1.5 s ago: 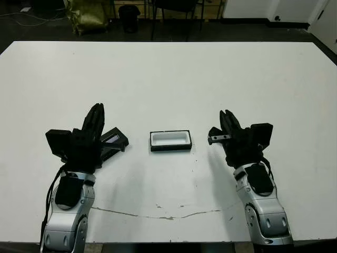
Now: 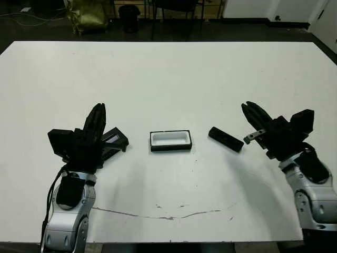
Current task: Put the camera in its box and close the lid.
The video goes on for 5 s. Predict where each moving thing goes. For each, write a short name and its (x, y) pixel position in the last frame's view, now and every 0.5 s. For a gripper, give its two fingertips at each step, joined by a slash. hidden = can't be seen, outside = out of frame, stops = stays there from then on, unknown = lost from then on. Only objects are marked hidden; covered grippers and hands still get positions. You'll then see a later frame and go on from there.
right gripper: (242, 104)/(247, 102) (239, 114)/(242, 111) (235, 124)/(238, 121) (233, 134)/(235, 129) (232, 141)/(236, 128) (231, 147)/(236, 128) (231, 151)/(239, 124) (232, 155)/(241, 128) (227, 159)/(237, 132) (224, 157)/(234, 133) (224, 150)/(230, 136)

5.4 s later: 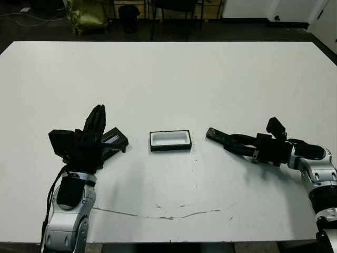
small black camera: (224, 139) (227, 136) (224, 101) (186, 112) (172, 135) (173, 131) (174, 130) (172, 134) (170, 137) stops
left gripper: (99, 105)/(103, 105) (98, 105)/(103, 105) (98, 105)/(103, 105) (98, 105)/(102, 105) (98, 106)/(102, 106) (98, 107)/(102, 107) (98, 108)/(102, 108) (99, 109)/(103, 109) (99, 110)/(103, 110) stops
right gripper: (223, 147)/(229, 135) (226, 144)/(231, 133) (225, 111)/(229, 96) (190, 121)/(189, 106) (178, 142)/(175, 126) (179, 138)/(177, 124) (179, 138)/(177, 123) (177, 141)/(174, 126) (175, 143)/(172, 129) (172, 145)/(169, 130) (164, 155)/(159, 133)

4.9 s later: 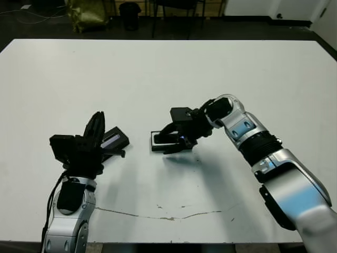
left gripper: (98, 112)/(103, 112) (98, 112)/(102, 112) (98, 113)/(102, 113) (96, 113)/(101, 113) (92, 113)/(96, 113) (83, 113)/(88, 113) (70, 112)/(75, 112) (74, 119)/(78, 121) (84, 130)/(88, 132) (86, 137)/(91, 138) (85, 135)/(98, 151)
right gripper: (163, 153)/(158, 135) (168, 162)/(161, 128) (163, 114)/(167, 80) (204, 99)/(213, 89) (249, 113)/(254, 112) (246, 127)/(251, 127) (243, 134)/(248, 134) (242, 134)/(247, 134) (241, 135)/(246, 135) (238, 136)/(243, 135) (236, 138)/(241, 137)

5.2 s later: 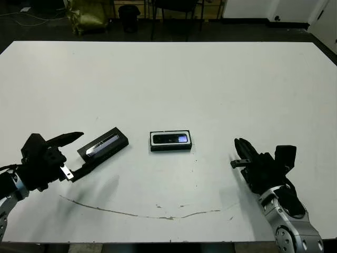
black box lid: (103, 148) (103, 148) (103, 148) (103, 148) (103, 148) (103, 148) (105, 148) (108, 150) (132, 137) (157, 125) (172, 122)
left gripper: (84, 133)/(103, 159) (81, 134)/(105, 161) (84, 137)/(106, 161) (85, 139)/(105, 163) (85, 140)/(104, 163) (84, 139)/(103, 161) (91, 143)/(106, 160) (93, 144)/(106, 163) (117, 130)/(129, 150) (141, 116)/(151, 137) (158, 111)/(165, 133)

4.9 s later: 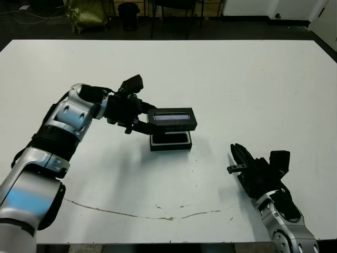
black box lid: (172, 120) (173, 129) (174, 130) (176, 133) (175, 134) (175, 134) (174, 134) (173, 136) (172, 137) stops
left gripper: (157, 109)/(165, 131) (161, 116)/(166, 140) (162, 116)/(167, 140) (163, 120)/(167, 142) (163, 121)/(167, 143) (162, 121)/(167, 143) (162, 121)/(167, 144) (161, 122)/(165, 145) (159, 124)/(163, 146) (158, 126)/(163, 148) (159, 127)/(164, 149)

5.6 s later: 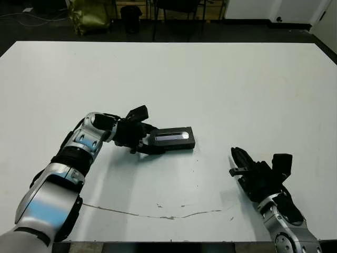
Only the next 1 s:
left gripper: (159, 129)/(165, 151) (151, 116)/(160, 142) (142, 102)/(155, 132)

